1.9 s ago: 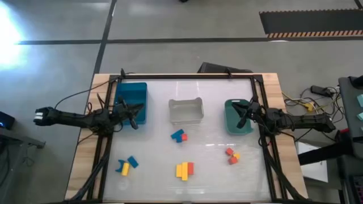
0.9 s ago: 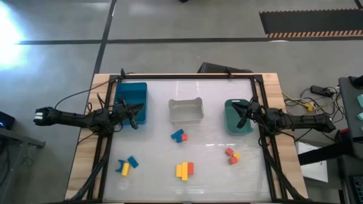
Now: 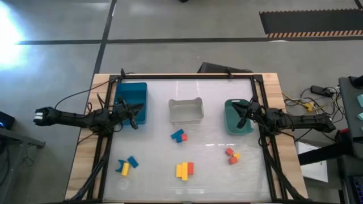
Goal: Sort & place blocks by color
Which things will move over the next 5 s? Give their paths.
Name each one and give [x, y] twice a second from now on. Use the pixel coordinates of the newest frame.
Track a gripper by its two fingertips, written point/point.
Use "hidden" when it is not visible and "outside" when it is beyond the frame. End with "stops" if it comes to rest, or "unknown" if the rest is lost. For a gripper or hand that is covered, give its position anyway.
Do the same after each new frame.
robot's left gripper: [145, 106]/[146, 106] [145, 106]/[146, 106] [144, 103]/[144, 103] [134, 94]/[134, 95] [135, 95]/[135, 95] stops
robot's right gripper: [230, 106]/[230, 105] [229, 106]/[230, 106] [230, 106]/[230, 106] [230, 106]/[230, 105] [226, 103]/[226, 103] [214, 113]/[214, 112] [196, 122]/[197, 121] [189, 128]/[189, 127] [184, 136]/[184, 132] [184, 141]/[184, 132] [184, 141]/[184, 132]

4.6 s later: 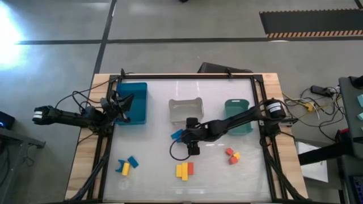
robot's left gripper: [137, 96]/[137, 96] [137, 96]/[137, 96] [137, 96]/[137, 96] [137, 96]/[137, 96] [137, 96]/[137, 96] [137, 96]/[137, 96] [137, 96]/[137, 96] [137, 96]/[137, 96] [137, 96]/[137, 96] [138, 98]/[139, 98] [149, 100]/[149, 100]
robot's right gripper: [184, 142]/[184, 132] [185, 141]/[184, 133] [184, 140]/[184, 135] [185, 139]/[185, 135] [191, 138]/[192, 133] [213, 114]/[216, 111] [235, 108]/[239, 108] [234, 112]/[238, 111] [231, 112]/[236, 112] [227, 110]/[233, 109] [218, 109]/[221, 106]

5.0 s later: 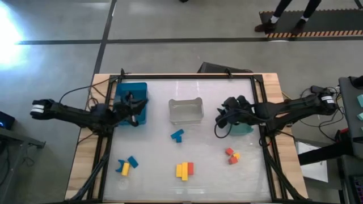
blue rectangular block: [133, 162] [133, 162] [133, 162] [133, 162] [135, 159] [151, 149] [151, 150] [151, 151] [151, 151] [151, 151] hidden
robot's left gripper: [149, 100]/[149, 100] [166, 120]/[166, 120] [147, 153]/[147, 153] [134, 160]/[134, 160] [137, 155]/[137, 155] [147, 152]/[147, 152] [147, 150]/[149, 154] [149, 145]/[152, 154] [150, 147]/[153, 154] [151, 147]/[152, 151] [143, 114]/[146, 117]

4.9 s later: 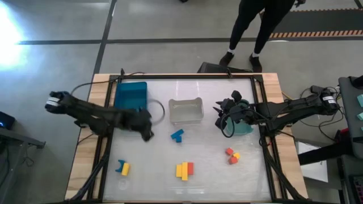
blue rectangular block: hidden hidden [163, 97] [182, 102] [186, 108] [184, 112] stops
robot's left gripper: [146, 122]/[149, 126] [138, 96]/[142, 99] [163, 96]/[166, 100] [184, 101]/[186, 105] [186, 107]/[187, 111] [185, 107]/[187, 112] [186, 105]/[189, 113] [185, 111]/[187, 121] stops
robot's right gripper: [213, 107]/[215, 103] [213, 107]/[216, 103] [214, 107]/[216, 104] [219, 108]/[221, 105] [219, 108]/[221, 105] [217, 116]/[219, 112] [218, 131]/[219, 128] [222, 145]/[223, 143] [232, 157]/[234, 156] [233, 162]/[239, 157] [229, 164]/[237, 158]

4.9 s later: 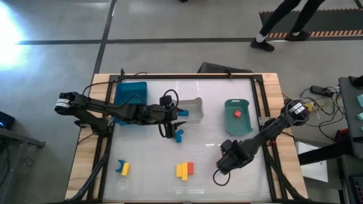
robot's left gripper: [184, 111]/[186, 121] [184, 111]/[186, 120] [184, 110]/[186, 120] [184, 110]/[186, 120] [185, 110]/[186, 120] [184, 109]/[186, 119] [184, 109]/[186, 118] [183, 111]/[186, 120] [177, 121]/[179, 130] [166, 135]/[170, 142] [135, 158]/[142, 162]
robot's right gripper: [229, 164]/[238, 158] [229, 164]/[236, 159] [231, 163]/[235, 160] [225, 157]/[229, 154] [229, 120]/[232, 116] [232, 108]/[235, 105] [230, 110]/[233, 107] [226, 106]/[231, 102] [220, 106]/[223, 102] [209, 114]/[210, 107] [207, 116]/[208, 109]

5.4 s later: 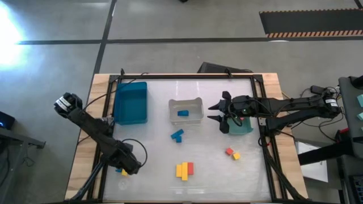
blue arch block: [121, 166] [121, 166] [121, 166] [121, 166] [121, 166] hidden hidden hidden [176, 94] [185, 99] [186, 104]
robot's left gripper: [119, 168]/[127, 171] [114, 163]/[123, 166] [116, 162]/[124, 165] [116, 162]/[124, 165] [119, 163]/[123, 165] [122, 163]/[122, 163] [141, 135]/[141, 135] [142, 102]/[143, 103] [181, 96]/[181, 97] [186, 103]/[186, 104] [186, 103]/[186, 106]
robot's right gripper: [207, 116]/[208, 110] [207, 116]/[208, 110] [208, 117]/[208, 110] [208, 117]/[208, 110] [208, 117]/[209, 110] [208, 117]/[209, 110] [208, 117]/[209, 110] [210, 118]/[210, 112] [209, 98]/[210, 92] [212, 84]/[215, 78] [212, 84]/[215, 79]

